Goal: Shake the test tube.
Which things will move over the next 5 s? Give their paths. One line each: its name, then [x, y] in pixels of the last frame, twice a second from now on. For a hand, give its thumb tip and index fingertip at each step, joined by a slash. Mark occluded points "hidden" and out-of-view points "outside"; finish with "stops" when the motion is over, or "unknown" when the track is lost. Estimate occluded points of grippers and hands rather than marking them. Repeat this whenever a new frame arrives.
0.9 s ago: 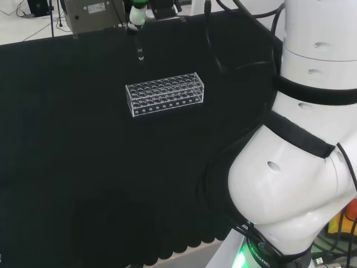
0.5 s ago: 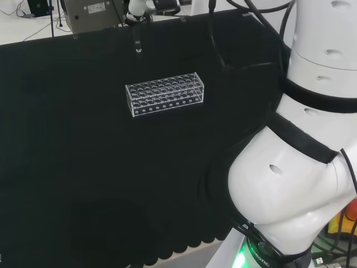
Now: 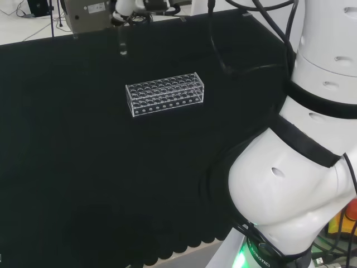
clear test tube: [122, 37] [106, 40] [111, 39] [148, 32] [186, 25] [174, 23] [130, 33] [112, 37] [136, 39] [165, 37] [187, 33]
robot hand: [117, 23]/[123, 21] [100, 25]/[106, 22] [105, 24]/[111, 21] [141, 17]/[148, 15] [178, 11]/[185, 8] [167, 9]/[174, 6] [123, 17]/[130, 15] [106, 23]/[112, 20] [128, 26]/[134, 22] [156, 25]/[162, 21] [177, 21]/[184, 17]

